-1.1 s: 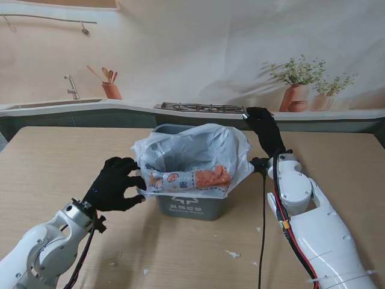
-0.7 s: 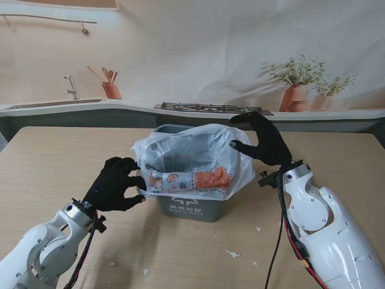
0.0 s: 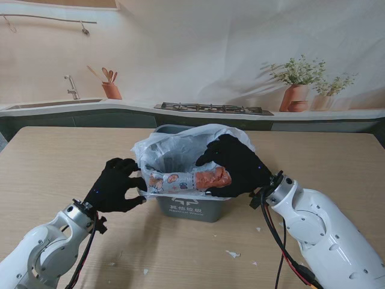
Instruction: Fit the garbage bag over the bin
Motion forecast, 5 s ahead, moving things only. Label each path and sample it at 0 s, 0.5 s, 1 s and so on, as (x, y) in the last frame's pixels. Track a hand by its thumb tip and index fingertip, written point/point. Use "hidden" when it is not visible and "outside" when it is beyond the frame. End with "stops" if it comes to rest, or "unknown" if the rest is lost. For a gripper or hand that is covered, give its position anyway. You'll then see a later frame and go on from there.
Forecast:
left hand: (144, 199)/(146, 190) (145, 199)/(147, 184) (144, 181)/(144, 154) (148, 145)/(145, 110) (149, 139)/(144, 110) (149, 140)/(146, 125) (150, 134)/(149, 126) (152, 132)/(151, 124) (151, 140)/(152, 132) (149, 147)/(151, 138) (147, 149)/(149, 140)
right hand: (206, 192)/(197, 164) (204, 185)/(202, 173) (208, 180)/(205, 170) (206, 180)/(203, 171) (205, 181)/(202, 172) (205, 182)/(202, 172) (203, 182)/(201, 172) (202, 181)/(199, 172) stops

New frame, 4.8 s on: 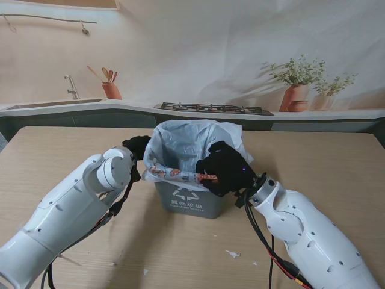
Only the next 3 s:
left hand: (148, 148)/(150, 140) (145, 152)/(147, 141) (146, 144)/(139, 120) (146, 156)/(140, 118) (139, 173)/(132, 132) (136, 185)/(126, 151) (140, 186)/(131, 155)
right hand: (200, 181)/(197, 172) (200, 181)/(197, 171) (200, 184)/(193, 169) (203, 174)/(196, 140) (228, 164)/(226, 131) (243, 169)/(246, 148) (243, 169)/(246, 151)

